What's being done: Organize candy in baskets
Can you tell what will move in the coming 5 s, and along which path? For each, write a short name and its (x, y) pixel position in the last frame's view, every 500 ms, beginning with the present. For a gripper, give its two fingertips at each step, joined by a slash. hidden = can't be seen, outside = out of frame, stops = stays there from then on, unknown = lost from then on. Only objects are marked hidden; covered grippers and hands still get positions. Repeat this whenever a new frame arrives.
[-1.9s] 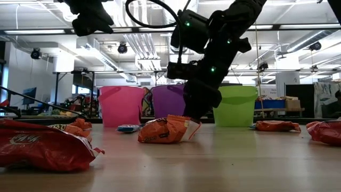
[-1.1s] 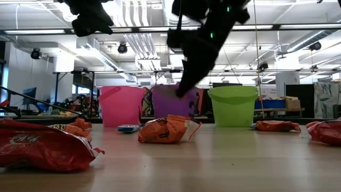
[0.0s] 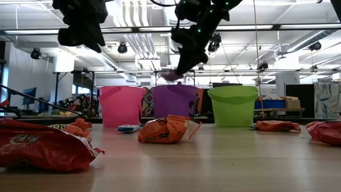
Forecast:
blue and white wrapped candy: (128, 129) (128, 129) (128, 129) (128, 129) (128, 129) (128, 129) (127, 129) (128, 126) (129, 110) (128, 80) (123, 59)
robot's left gripper: (100, 51)/(103, 47) (101, 58)/(105, 53) (101, 71)/(107, 67) (111, 87)/(123, 81) (121, 108)/(136, 100) (124, 122)/(140, 117) (122, 133)/(133, 130) (127, 130)/(131, 129) (127, 119)/(130, 118) (133, 64)/(135, 62) (125, 50)/(127, 48)
robot's right gripper: (178, 74)/(180, 75) (183, 67)/(186, 70) (191, 35)/(193, 40) (197, 29)/(200, 36) (198, 30)/(200, 37) (198, 30)/(200, 37) (199, 31)/(201, 37) (199, 31)/(201, 37) (199, 31)/(201, 37) (199, 31)/(200, 37) (196, 29)/(199, 36)

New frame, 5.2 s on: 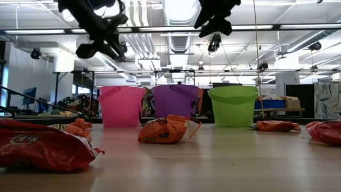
orange wrapped candy: (277, 126) (277, 126) (277, 126) (277, 126) (277, 126) (277, 126) (276, 126) (273, 122) (217, 69) (200, 50) (221, 63)
robot's left gripper: (121, 60)/(123, 59) (121, 82)/(123, 80) (121, 88)/(123, 87) (120, 88)/(124, 86) (119, 74)/(123, 70) (121, 49)/(124, 44) (121, 49)/(124, 45) (120, 49)/(123, 45) stops
robot's right gripper: (196, 29)/(200, 36) (198, 29)/(204, 38) (226, 26)/(235, 36) (232, 21)/(242, 32) (255, 57)/(265, 63) (279, 103)/(286, 105) (280, 125)/(286, 125) (280, 130)/(282, 130) (217, 65)/(219, 66) (194, 54)/(195, 55) (232, 67)/(233, 68)

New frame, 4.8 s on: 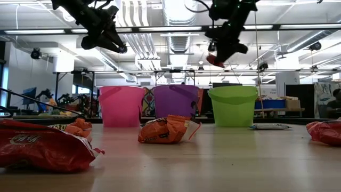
orange wrapped candy: (215, 61) (229, 66) (229, 71) (212, 71) (180, 71) (178, 77) hidden hidden hidden hidden hidden
robot's left gripper: (119, 51)/(123, 47) (118, 52)/(122, 48) (116, 54)/(120, 50) (111, 58)/(116, 54) (111, 58)/(116, 54) (113, 57)/(117, 53) (95, 65)/(100, 61) (52, 90)/(56, 85) (50, 89)/(53, 84) (78, 67)/(81, 61) (92, 48)/(94, 42)
robot's right gripper: (218, 65)/(219, 65) (233, 69)/(233, 69) (232, 74)/(232, 75) (210, 70)/(211, 71) (180, 79)/(179, 80) (180, 79)/(179, 81) (182, 71)/(182, 76) (194, 43)/(197, 51) (264, 31)/(270, 38) (300, 61)/(310, 65) (340, 103)/outside

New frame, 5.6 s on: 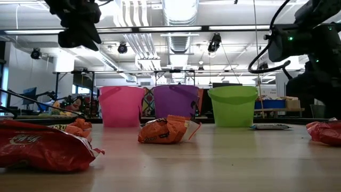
red wrapped candy: hidden (320, 102) (265, 37) (219, 20) (221, 38) (223, 56) (228, 65) (232, 72) (235, 78) hidden hidden
robot's left gripper: (97, 49)/(99, 44) (98, 55)/(101, 49) (103, 50)/(105, 44) (111, 44)/(115, 37) (122, 33)/(125, 26) (122, 35)/(126, 28) (125, 45)/(129, 40) (127, 47)/(131, 41) (127, 47)/(131, 42) (124, 50)/(128, 44) (81, 60)/(88, 54)
robot's right gripper: outside (328, 107)/(329, 107) (255, 26)/(255, 26) (213, 20)/(213, 21) (206, 37)/(206, 37) (223, 59)/(223, 59) (230, 70)/(231, 70) (234, 76)/(234, 76) (234, 80)/(235, 80) (231, 79)/(236, 82) (223, 69)/(230, 73)

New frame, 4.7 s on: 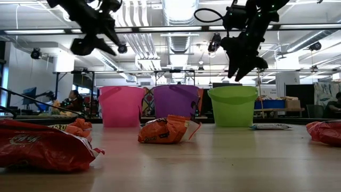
orange wrapped candy: (79, 126) (79, 126) (79, 126) (79, 126) (79, 127) (81, 113) (114, 73) (160, 34) (173, 54) (174, 67) hidden
robot's left gripper: (116, 54)/(120, 48) (75, 67)/(83, 62) (72, 90)/(88, 85) (73, 112)/(87, 112) (73, 126)/(81, 128) (78, 117)/(78, 117) (108, 67)/(108, 67) (160, 34)/(160, 34) (172, 54)/(172, 54) (172, 67)/(173, 67) (171, 66)/(174, 64)
robot's right gripper: (229, 78)/(236, 81) (219, 62)/(226, 66) (216, 54)/(222, 59) stops

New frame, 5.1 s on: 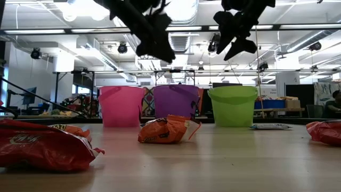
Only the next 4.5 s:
robot's left gripper: (171, 61)/(174, 59) (137, 42)/(138, 37) (111, 33)/(109, 27) (104, 31)/(101, 22) (88, 28)/(85, 19) (89, 29)/(86, 19) (89, 30)/(87, 21) (98, 30)/(96, 21) (101, 31)/(99, 22) (104, 38)/(103, 29)
robot's right gripper: (218, 54)/(224, 60) (247, 45)/(255, 55) (256, 38)/(264, 48) (207, 51)/(204, 59) (176, 95)/(176, 97) (174, 128)/(176, 126) (179, 135)/(181, 134) (176, 128)/(176, 128) (172, 103)/(172, 103) (174, 103)/(174, 104)

